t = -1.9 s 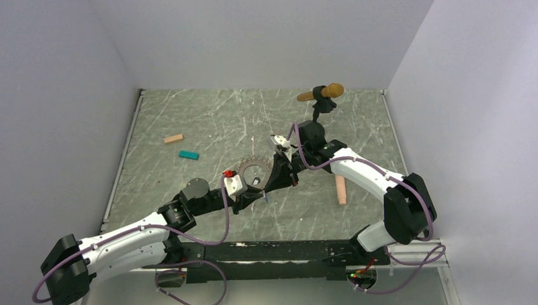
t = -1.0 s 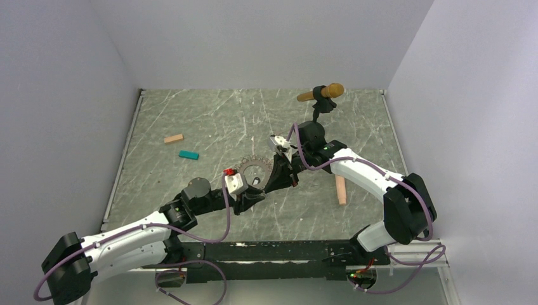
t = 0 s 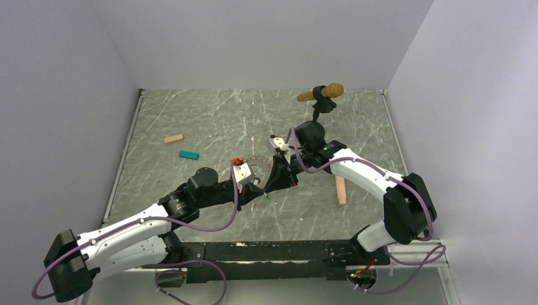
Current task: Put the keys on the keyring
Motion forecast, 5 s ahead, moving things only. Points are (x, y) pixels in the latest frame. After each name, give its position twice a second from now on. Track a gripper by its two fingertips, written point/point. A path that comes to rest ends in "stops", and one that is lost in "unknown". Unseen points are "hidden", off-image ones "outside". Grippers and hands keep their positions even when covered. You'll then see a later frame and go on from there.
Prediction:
key with blue tag: (266, 196) (264, 198) (262, 199) (263, 198) (264, 198) (264, 199) (276, 215) (288, 207) (309, 201) (327, 199) (313, 193)
robot's left gripper: (263, 192)/(263, 192) (261, 193)/(261, 193) (261, 195)/(261, 195) (261, 195)/(261, 195) (261, 195)/(261, 195) (249, 185)/(255, 196) (229, 178)/(239, 192) (231, 179)/(241, 193) (228, 178)/(239, 194) stops
robot's right gripper: (265, 191)/(264, 190) (265, 192)/(264, 191) (264, 196)/(263, 194) (264, 196)/(263, 194) (262, 194)/(262, 193) (264, 197)/(264, 197) (275, 210)/(275, 210) (279, 208)/(279, 208) (309, 188)/(309, 188) (321, 194)/(321, 194) (305, 186)/(305, 186)

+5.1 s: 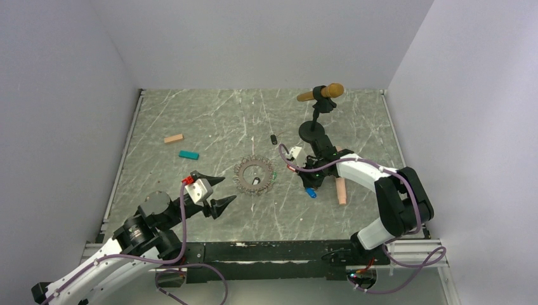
robot's left gripper: (225, 178)/(236, 194) (225, 178)/(236, 195) (225, 178)/(236, 195) (226, 175)/(245, 189) (222, 169)/(240, 182) (214, 167)/(231, 183) stops
robot's right gripper: (305, 186)/(305, 186) (305, 187)/(305, 186) (305, 185)/(308, 180) (295, 182)/(295, 165) (279, 185)/(281, 174) (279, 177)/(276, 163) (276, 171)/(274, 166) (276, 172)/(274, 169) (275, 173)/(275, 172) (274, 171)/(274, 171) (261, 170)/(261, 170)

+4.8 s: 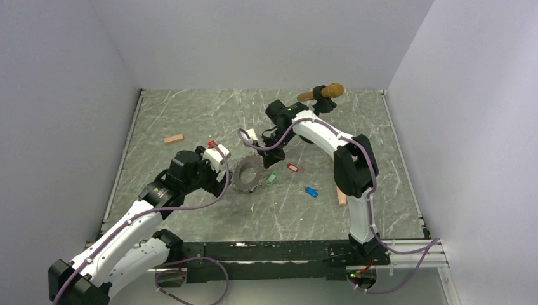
large metal keyring disc: (248, 174) (247, 176) (253, 181) (254, 184) (253, 186) (252, 187) (253, 187) (252, 187) stops
robot's left gripper: (212, 165)/(229, 181) (214, 160)/(231, 177) (221, 160)/(234, 177) (241, 162)/(246, 171) (251, 167)/(255, 175) (253, 169)/(255, 172) (254, 170)/(255, 172) (254, 172)/(254, 172) (248, 174)/(248, 174) (245, 181)/(245, 181) (246, 182)/(246, 182)
robot's right gripper: (265, 168)/(265, 168) (262, 171)/(262, 171) (261, 169)/(261, 169) (259, 170)/(259, 170) (258, 171)/(258, 171) (258, 171)/(258, 171) (257, 172)/(257, 172) (258, 175)/(256, 172) (260, 178)/(256, 170) (258, 173)/(255, 167) (252, 176)/(249, 172)

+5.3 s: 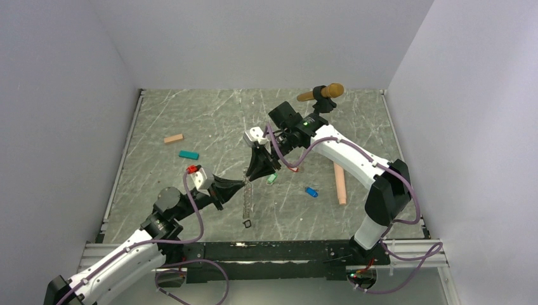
large metal keyring disc: (247, 195) (247, 191) (245, 198) (245, 202) (246, 204) (241, 205) (245, 201) (248, 198) (243, 200) stops
robot's left gripper: (244, 182)/(244, 182) (243, 181)/(243, 181) (243, 188)/(243, 188) (246, 193)/(246, 193) (245, 190)/(245, 190) (244, 189)/(244, 189) (243, 188)/(243, 188) (244, 188)/(244, 188) (242, 187)/(242, 187) stops

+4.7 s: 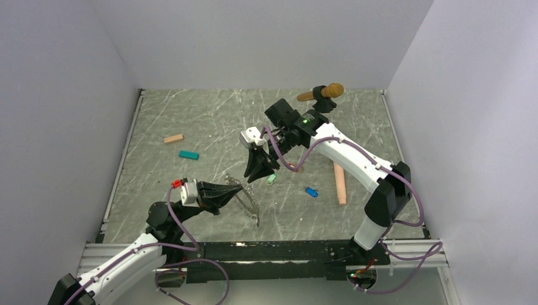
robot's left gripper: (242, 185)/(242, 185) (240, 183)/(240, 183) (240, 183)/(240, 183) (239, 179)/(241, 184) (239, 180)/(242, 186) (242, 184)/(243, 188) (242, 184)/(243, 187) (243, 184)/(243, 184) (239, 187)/(239, 187) (243, 194)/(243, 194) (243, 199)/(243, 199)
robot's right gripper: (247, 182)/(245, 178) (246, 185)/(243, 182) (243, 185)/(243, 184) (243, 184)/(243, 184) (245, 185)/(245, 185) (245, 185)/(245, 185) (245, 186)/(245, 186) (246, 187)/(245, 185) (256, 179)/(248, 166) (259, 185)/(251, 174) (262, 186)/(253, 174)

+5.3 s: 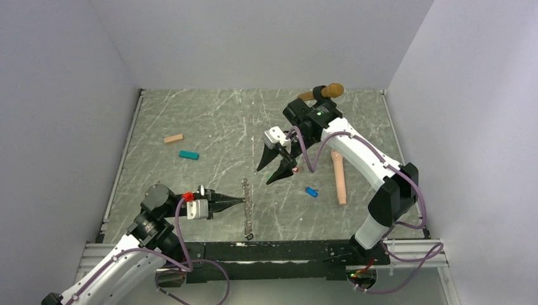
large metal keyring disc: (247, 208) (245, 203) (236, 194) (232, 190) stops
robot's left gripper: (244, 199)/(244, 199) (241, 193)/(241, 193) (231, 182)/(231, 182) stops
robot's right gripper: (266, 183)/(258, 171) (287, 191)/(281, 178) (302, 186)/(300, 175) (307, 186)/(308, 179) (305, 187)/(307, 181) (304, 186)/(307, 180) (303, 188)/(305, 184) stops

